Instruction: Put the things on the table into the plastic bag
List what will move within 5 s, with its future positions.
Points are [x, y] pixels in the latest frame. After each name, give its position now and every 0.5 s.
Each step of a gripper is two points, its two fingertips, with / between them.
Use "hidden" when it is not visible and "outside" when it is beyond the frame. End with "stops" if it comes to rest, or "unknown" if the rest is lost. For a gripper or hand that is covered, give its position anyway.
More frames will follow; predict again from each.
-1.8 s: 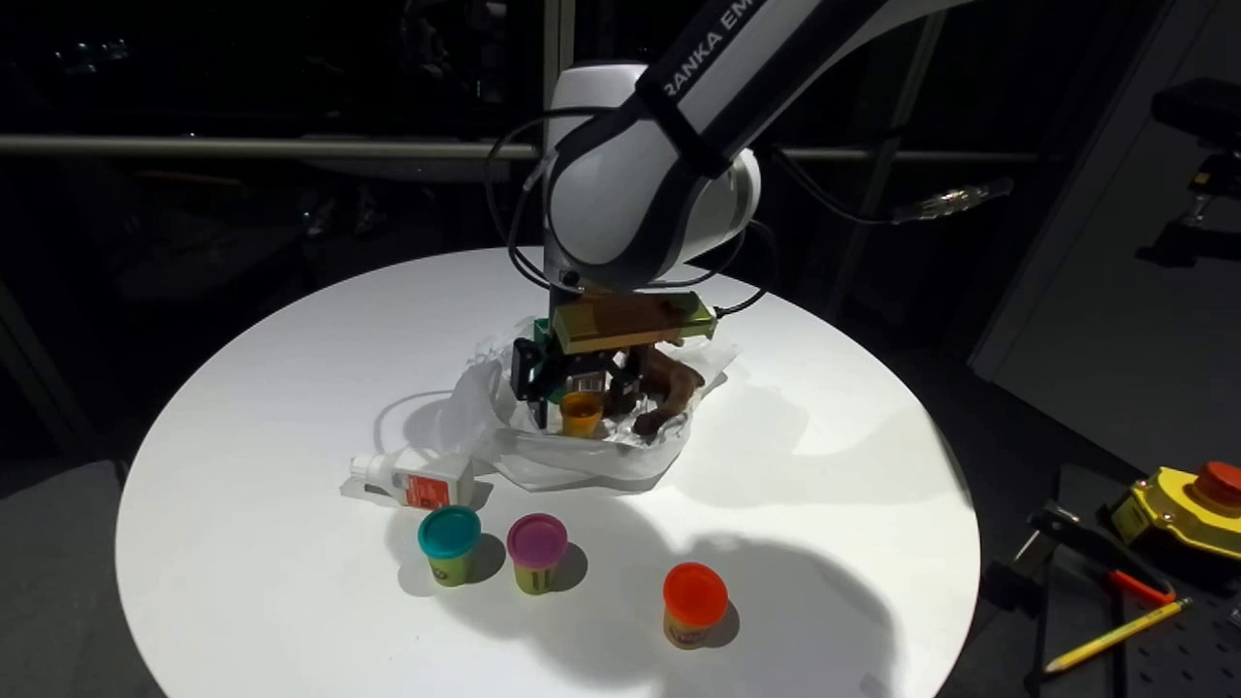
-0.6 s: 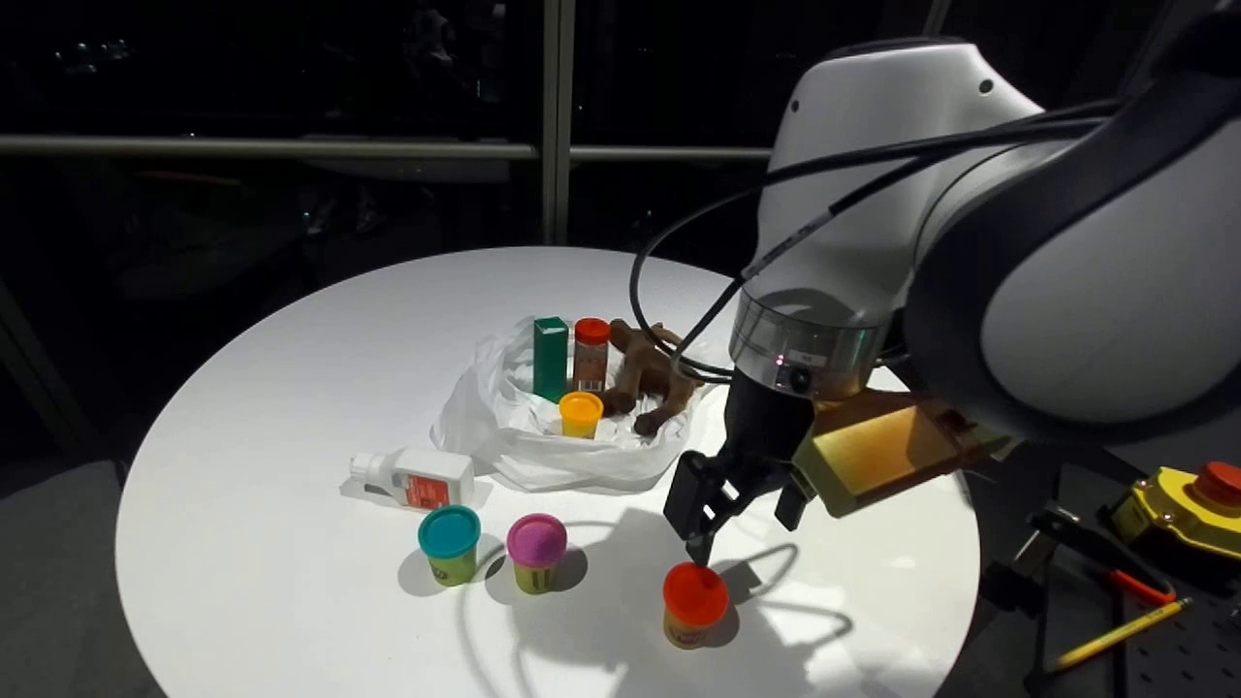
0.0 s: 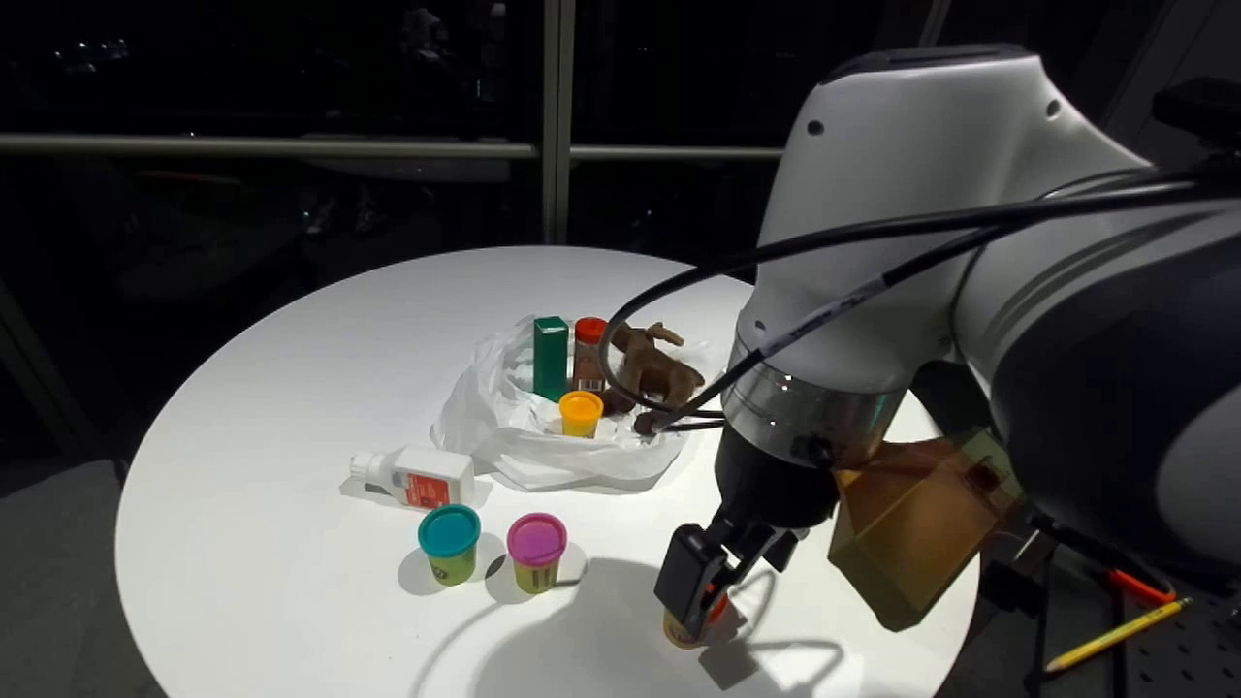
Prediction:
red-lidded dough tub: [694, 603] [694, 603] [694, 603] [700, 596] [680, 538] [635, 477] [588, 417] [542, 362] [531, 378] [537, 405] [537, 407]
gripper: [768, 564]/[692, 624] [752, 577]/[684, 649] [727, 569]/[661, 638] [708, 586]/[672, 622] [696, 535]/[657, 566] [638, 391]/[596, 407] [585, 334]/[544, 343] [561, 362]/[521, 370] [553, 380]/[516, 388] [561, 395]/[514, 406] [556, 347]/[482, 359]

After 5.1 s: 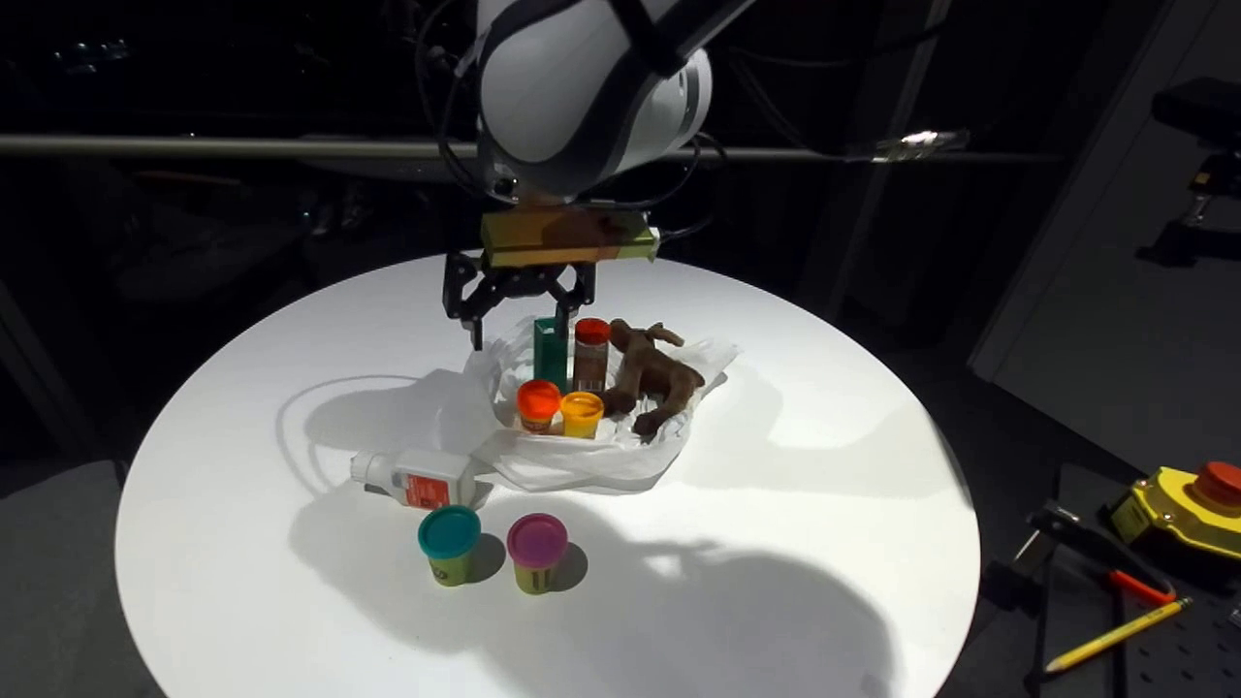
pink-lidded dough tub: [537, 553] [537, 553] [537, 553] [537, 553] [537, 553] [534, 556] [535, 546] [549, 422] [612, 358] [628, 384] [631, 408]
gripper: [558, 334]/[481, 345] [604, 365]/[516, 387] [631, 475]/[546, 526] [607, 531]/[528, 607] [591, 516]/[523, 590] [570, 512]/[508, 576] [556, 523]/[518, 561] [565, 407]/[522, 434] [635, 336]/[596, 351] [653, 373]/[615, 386] [660, 372]/[599, 392]

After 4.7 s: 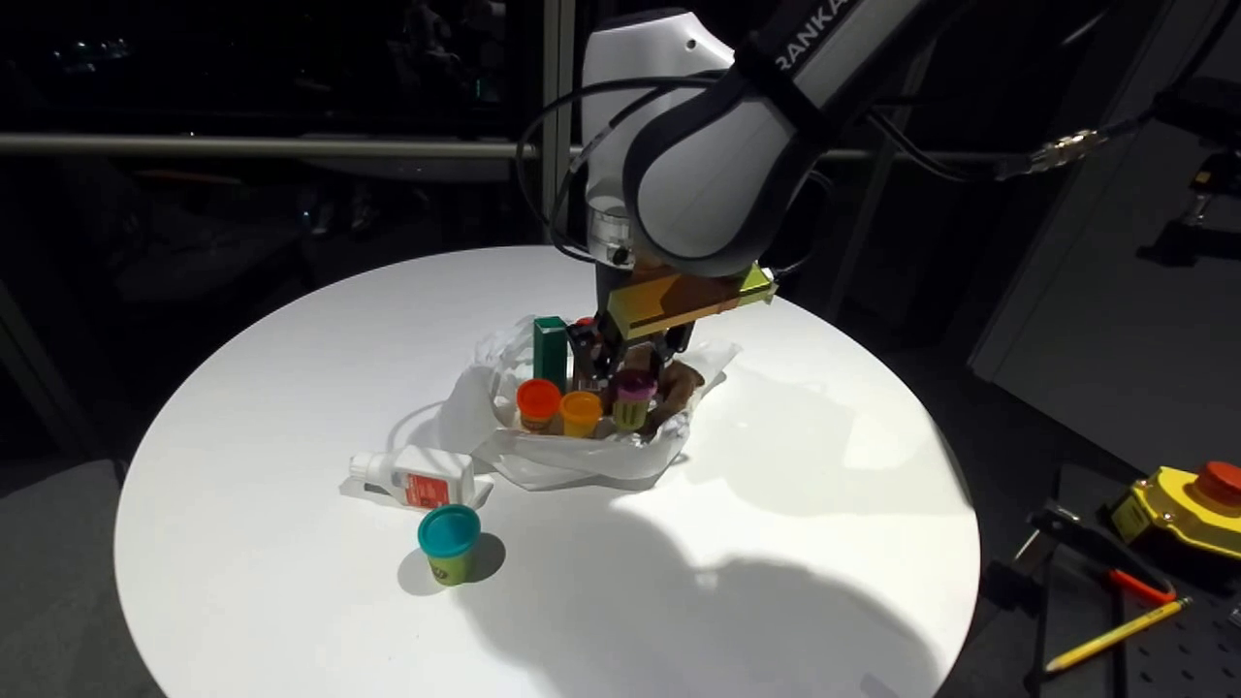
teal-lidded dough tub: [450, 545] [450, 545] [450, 545] [450, 545] [450, 545] [450, 545] [450, 545] [459, 534] [483, 421] [590, 342] [632, 351]
gripper: [654, 382]/[612, 397] [657, 360]/[589, 381] [612, 365]/[531, 395] [561, 443]/[476, 504] [514, 497]/[428, 573] [496, 510]/[414, 587] [488, 502]/[414, 571] [479, 506]/[436, 544] [502, 398]/[459, 426] [612, 322]/[574, 339] [653, 333]/[616, 347]

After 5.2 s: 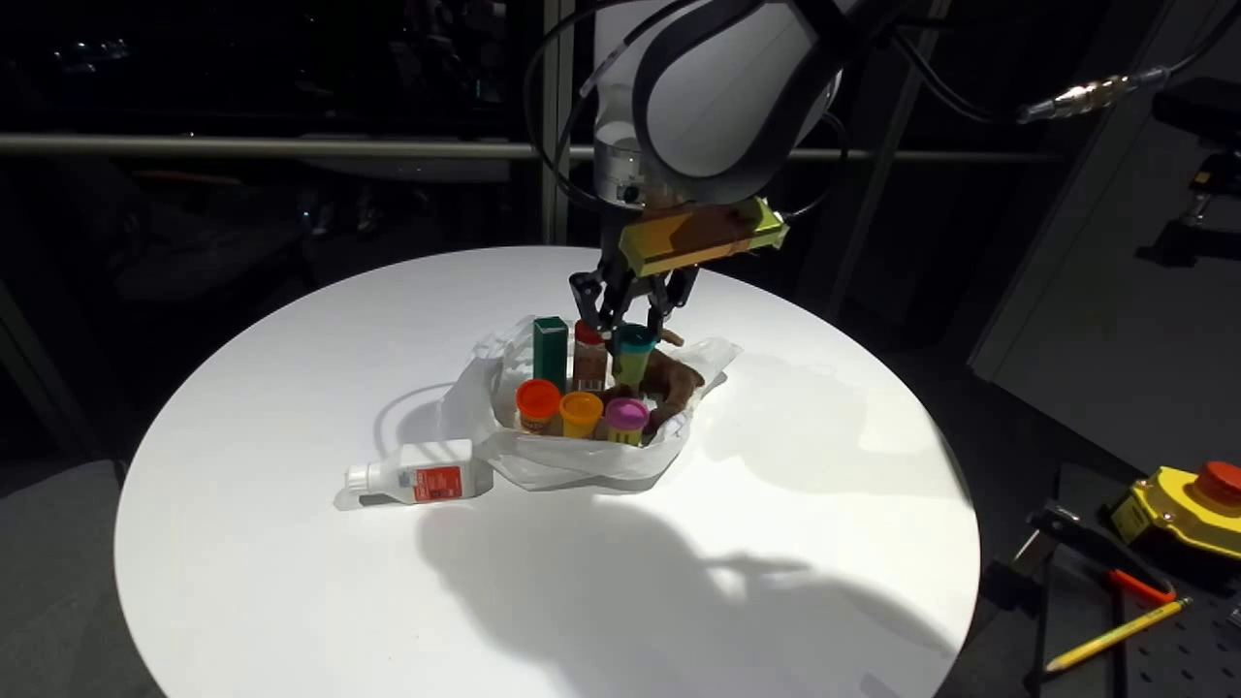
teal-lidded dough tub: [630, 355] [624, 369] [617, 370] [609, 385] stops
gripper: [652, 339]/[615, 351] [643, 350]/[606, 359] [635, 350]/[598, 359] [645, 342]/[579, 358] [614, 347]/[541, 379] [580, 395]/[523, 461] [499, 415]/[467, 499] [436, 419]/[430, 504] [426, 409]/[428, 483] [427, 419]/[428, 477] [429, 443]/[430, 469]

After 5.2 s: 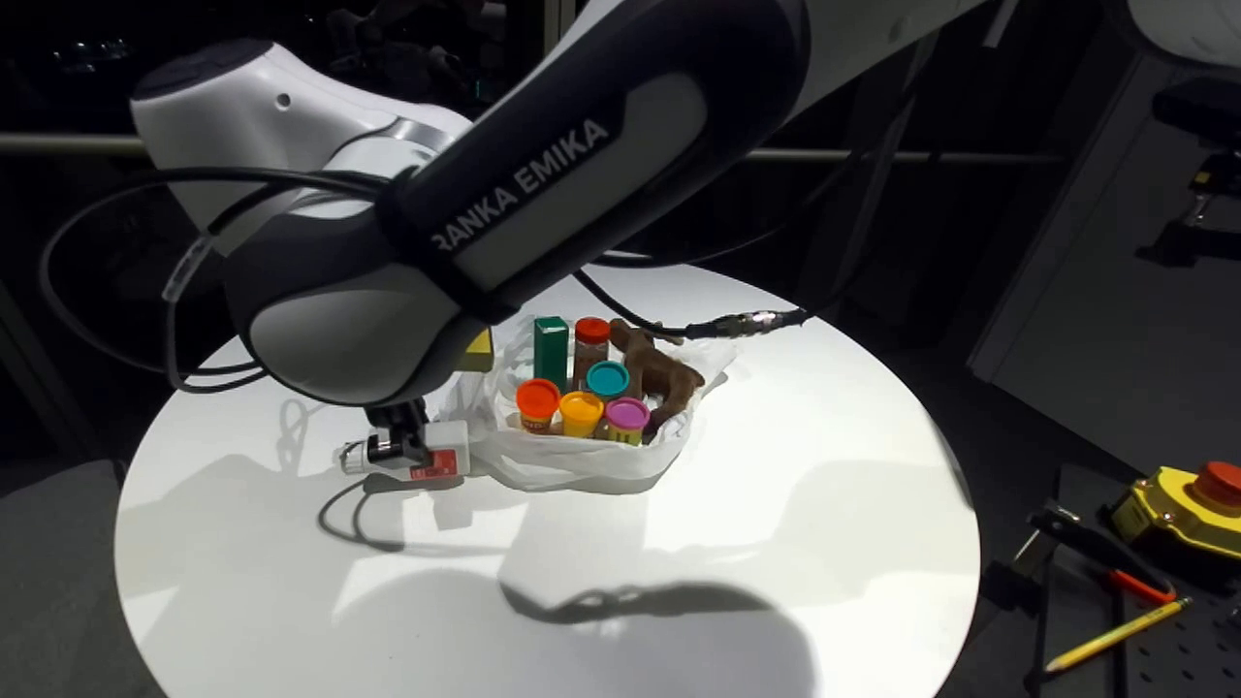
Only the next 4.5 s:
white bottle with red label: [411, 452] [433, 309] [489, 275] [562, 296] [636, 316] [652, 336] [647, 353] [644, 367] stops
gripper: [424, 434]/[424, 460] [414, 301]/[405, 326] [563, 227]/[549, 245] [660, 259]/[643, 272] [672, 303]/[653, 314] [662, 322]/[642, 333] [670, 321]/[631, 342] [695, 289]/[641, 317] [796, 277]/[756, 311] [925, 277]/[894, 307]

